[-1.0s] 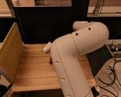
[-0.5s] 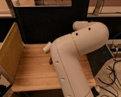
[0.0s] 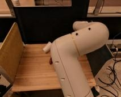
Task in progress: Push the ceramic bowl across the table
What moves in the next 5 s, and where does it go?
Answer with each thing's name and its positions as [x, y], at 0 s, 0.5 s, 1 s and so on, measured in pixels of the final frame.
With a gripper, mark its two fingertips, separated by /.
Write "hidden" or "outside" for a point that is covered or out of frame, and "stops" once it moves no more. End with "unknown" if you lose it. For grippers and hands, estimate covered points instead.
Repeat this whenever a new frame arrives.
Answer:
robot's right gripper: [71, 43]/[82, 43] [71, 43]/[82, 43] [74, 43]/[79, 43] [74, 43]/[74, 43] [66, 44]/[67, 44] [62, 46]/[63, 45] [59, 50]/[60, 50] [57, 53]/[58, 52] [59, 53]/[60, 52] [55, 53]/[55, 52] [53, 53]/[53, 53]

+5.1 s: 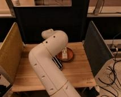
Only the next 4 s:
brown ceramic bowl: [65, 55] [68, 55] [68, 55] [68, 55] [68, 55] [70, 55] [73, 55] [74, 55] [74, 55]
small white labeled bottle: [65, 53] [67, 53] [69, 53] [68, 53] [67, 53] [69, 53] [72, 53] [74, 53] [75, 53]
robot's right gripper: [53, 53]/[53, 53] [59, 50]/[59, 50] [65, 50]/[66, 50] [63, 46]/[63, 46] [57, 52]/[58, 51] [58, 55]/[58, 54] [63, 52]/[64, 52] [67, 48]/[68, 47] [72, 44]/[73, 44]

